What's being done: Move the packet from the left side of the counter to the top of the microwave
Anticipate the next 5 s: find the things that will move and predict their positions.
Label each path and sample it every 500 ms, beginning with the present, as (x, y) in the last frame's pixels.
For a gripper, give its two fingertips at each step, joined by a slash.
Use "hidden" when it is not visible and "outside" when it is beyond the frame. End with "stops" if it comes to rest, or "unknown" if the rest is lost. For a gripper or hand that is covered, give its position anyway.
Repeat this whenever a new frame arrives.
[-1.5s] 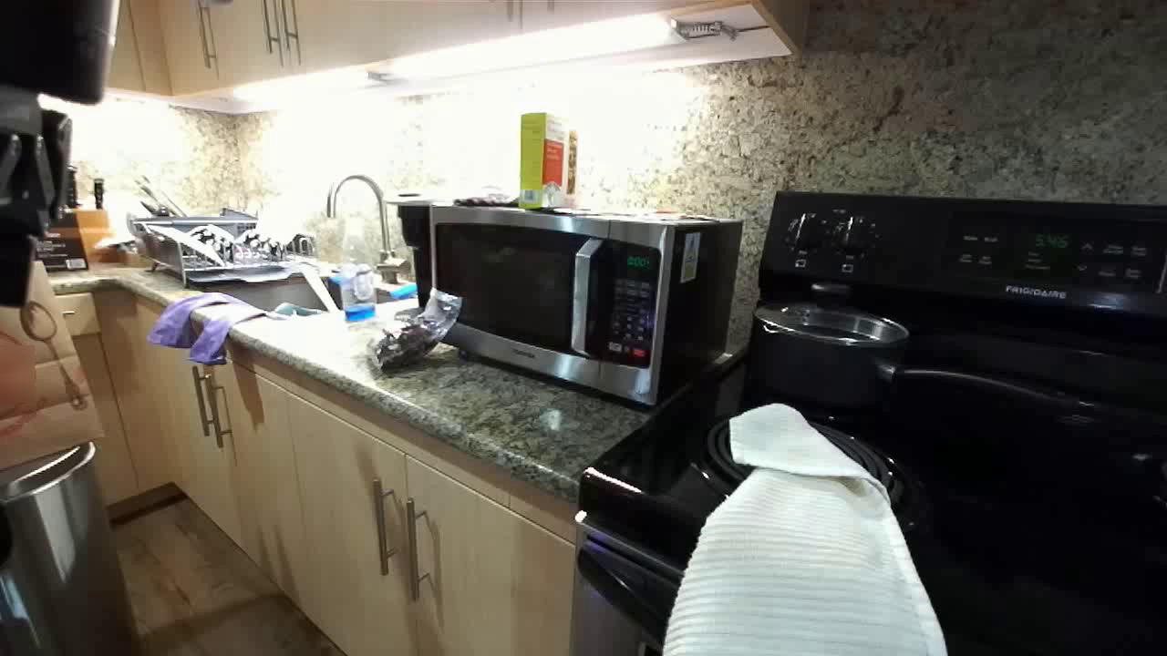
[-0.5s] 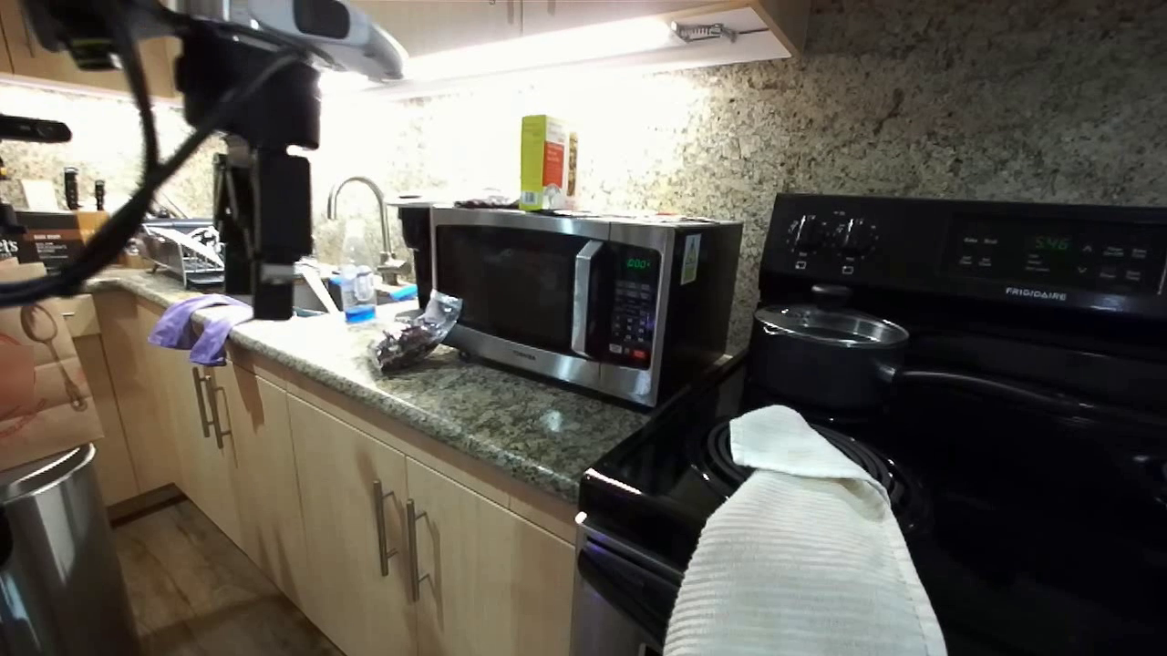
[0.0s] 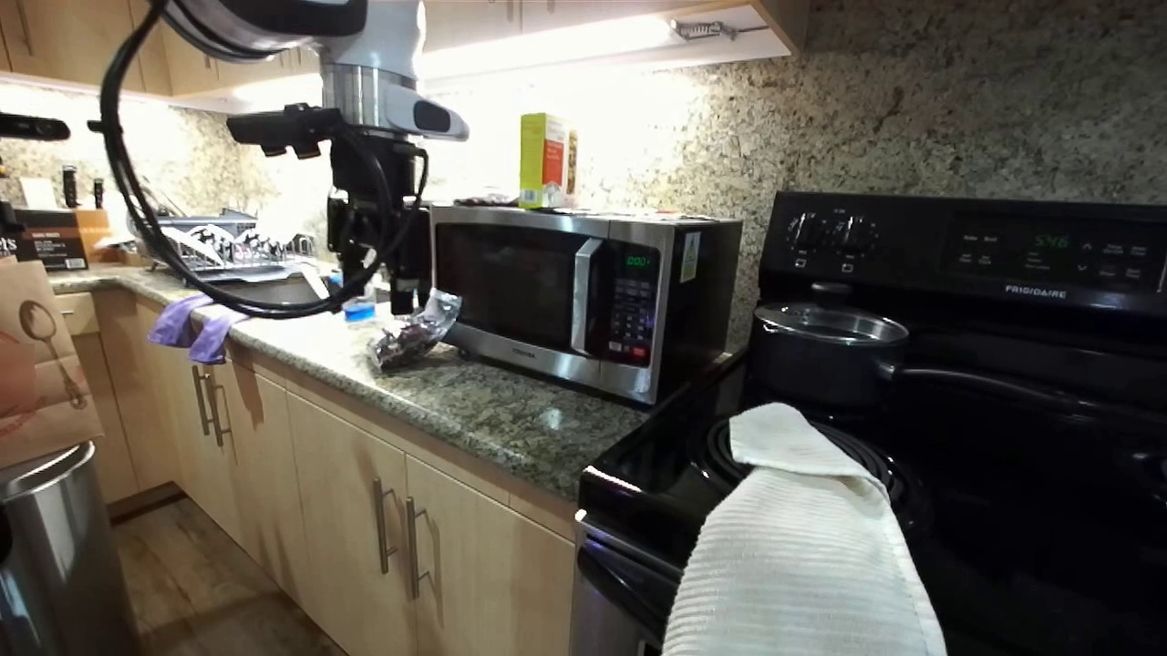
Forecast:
gripper: (401, 316)/(357, 300) (403, 325)/(359, 309) (429, 319)/(383, 304) (463, 324)/(417, 309) (460, 312)/(415, 299) (445, 305)/(401, 285) (442, 304)/(400, 283) (438, 327)/(399, 303) (441, 330)/(404, 305) (440, 333)/(404, 304) (416, 342)/(380, 310)

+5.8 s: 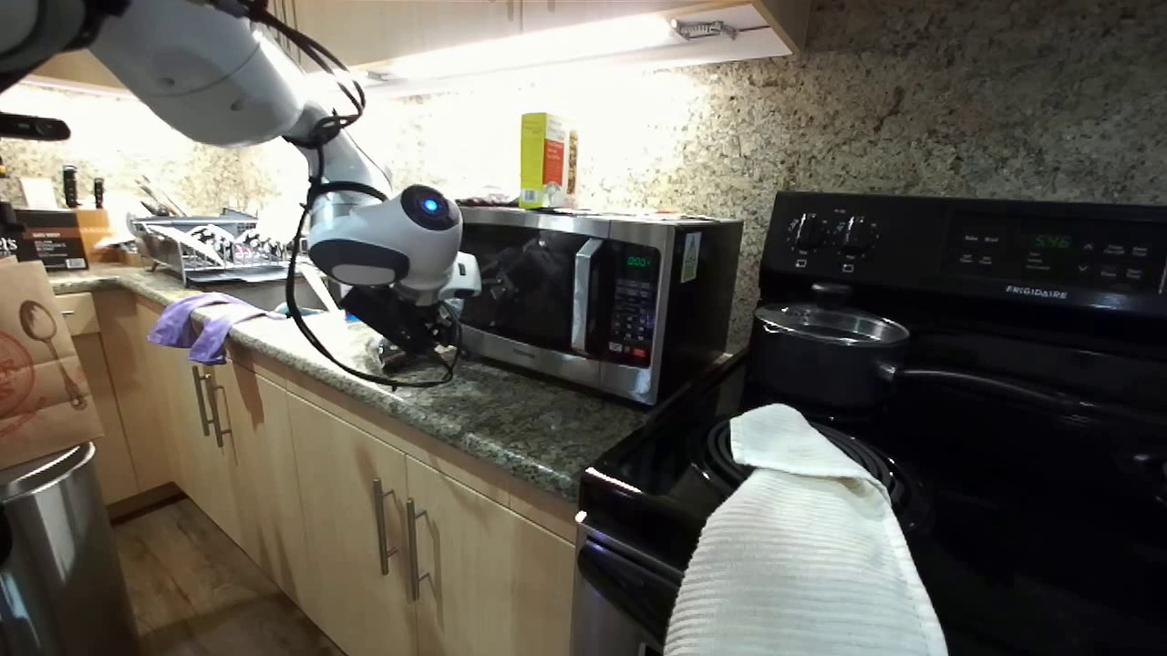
clear plastic food packet: (414, 341) (414, 341) (414, 341) (413, 340) (412, 339) (412, 337) (411, 334) (415, 331) (465, 314) (480, 300) (494, 273)
gripper: (431, 345)/(393, 317) (440, 345)/(399, 320) (447, 345)/(405, 324) (451, 338)/(410, 320) (443, 333)/(423, 323) (424, 326)/(421, 324) (420, 299)/(415, 297) (433, 313)/(428, 311) (485, 275)/(481, 275) (483, 277)/(478, 277) (511, 230)/(507, 230)

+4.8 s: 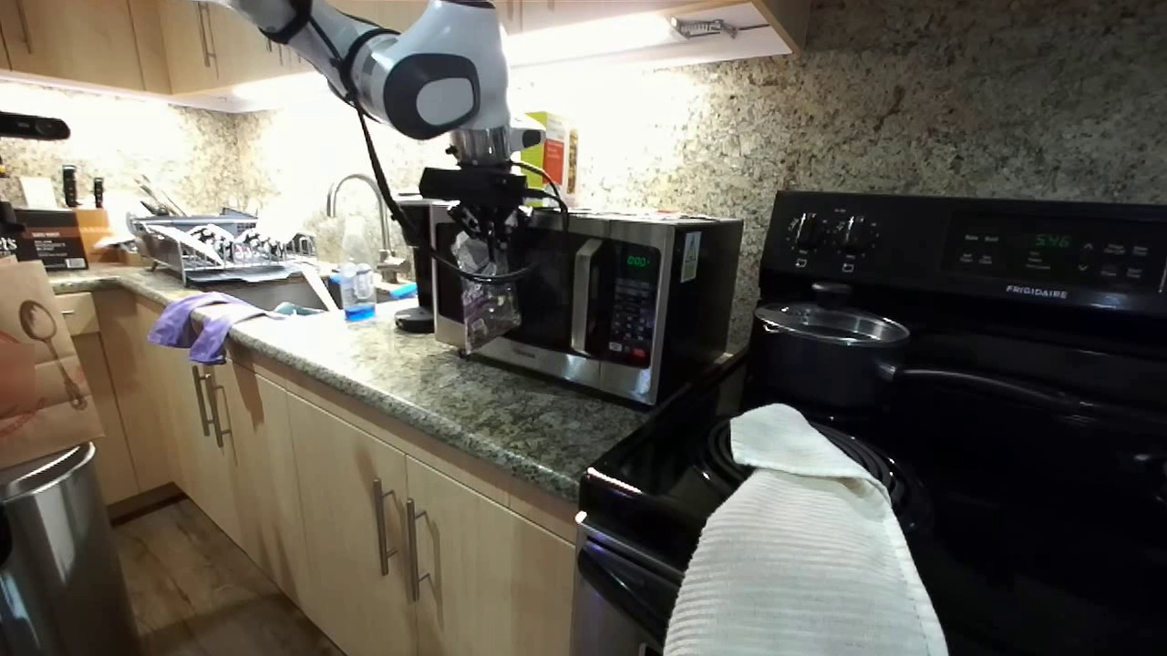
clear plastic food packet: (487, 295) (504, 239) (540, 168) (599, 153) (622, 158) (624, 168) (622, 172) (615, 169) (613, 168) (662, 193) (662, 193)
yellow-green cardboard box: (545, 160) (545, 160) (553, 160) (594, 185) (610, 195) stops
gripper: (499, 260)/(495, 260) (519, 194)/(514, 195) (550, 114)/(545, 115) (607, 73)/(603, 76) (634, 145)/(630, 147) (638, 146)/(626, 153) (642, 114)/(607, 136) (646, 93)/(599, 125) (657, 71)/(610, 107) (659, 25)/(612, 68) (630, 41)/(582, 78)

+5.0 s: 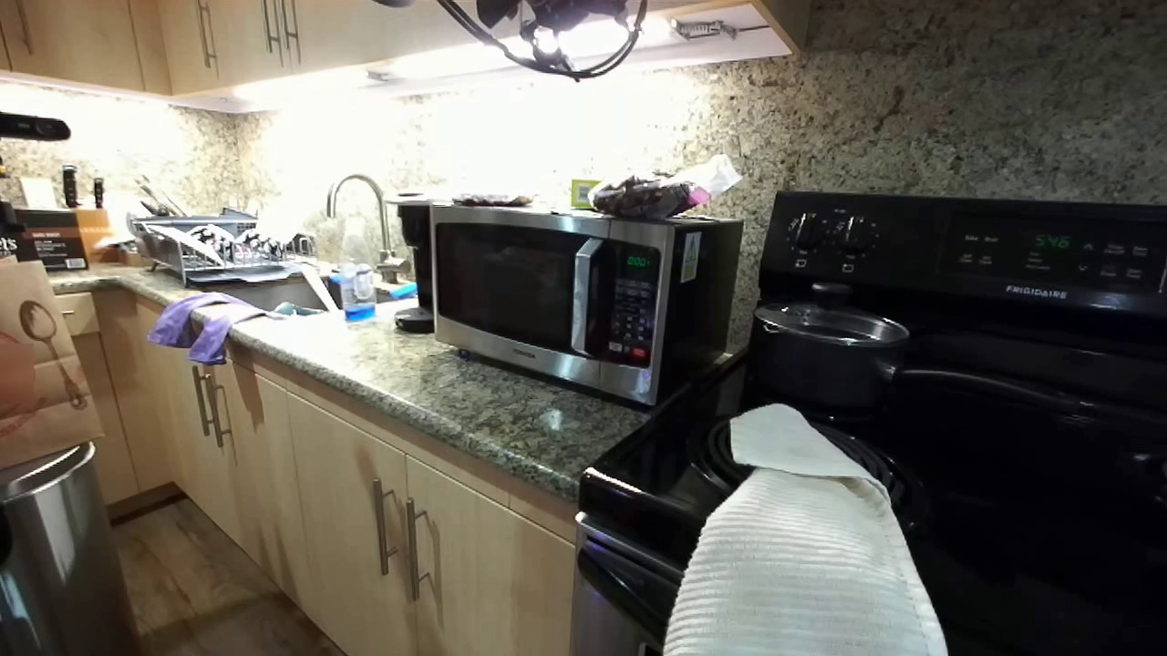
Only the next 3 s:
gripper: (630, 41)/(582, 78) (595, 42)/(546, 76) (570, 57)/(519, 89) (564, 39)/(510, 82) (555, 61)/(500, 100) (480, 115)/(423, 133) (399, 205)/(351, 204)

